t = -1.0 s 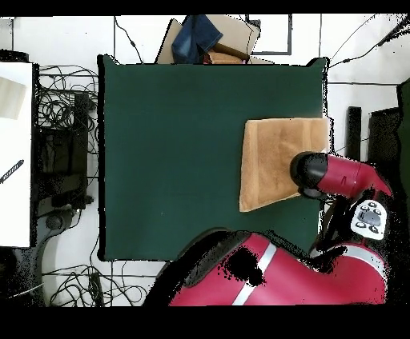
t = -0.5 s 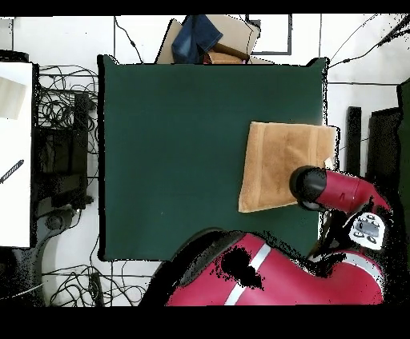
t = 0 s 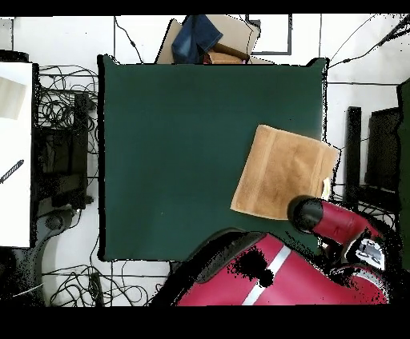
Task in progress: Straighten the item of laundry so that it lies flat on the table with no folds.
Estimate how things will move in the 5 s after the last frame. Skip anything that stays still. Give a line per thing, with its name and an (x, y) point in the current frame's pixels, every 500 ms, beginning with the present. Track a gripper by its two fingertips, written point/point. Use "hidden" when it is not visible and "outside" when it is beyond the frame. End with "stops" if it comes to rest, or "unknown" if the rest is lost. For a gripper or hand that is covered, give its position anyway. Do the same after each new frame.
tan towel: (285, 177) (279, 187) (274, 193) (271, 196) (270, 195) (270, 194) (270, 194) (270, 196) (270, 200) (268, 212) (268, 212)
gripper: (315, 210)/(315, 210) (296, 226)/(296, 226) (279, 233)/(279, 233) (270, 238)/(270, 238) (276, 220)/(276, 220) (269, 220)/(269, 220) (268, 223)/(268, 223) (269, 226)/(269, 226) (268, 244)/(268, 244) (262, 253)/(267, 260) (257, 256)/(265, 265)

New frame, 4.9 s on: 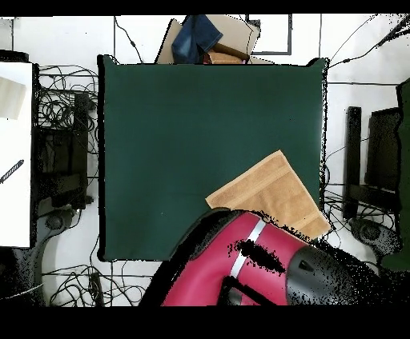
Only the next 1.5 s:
gripper: (258, 255)/(265, 265) (257, 255)/(265, 264) (255, 256)/(262, 266) (250, 262)/(257, 272)

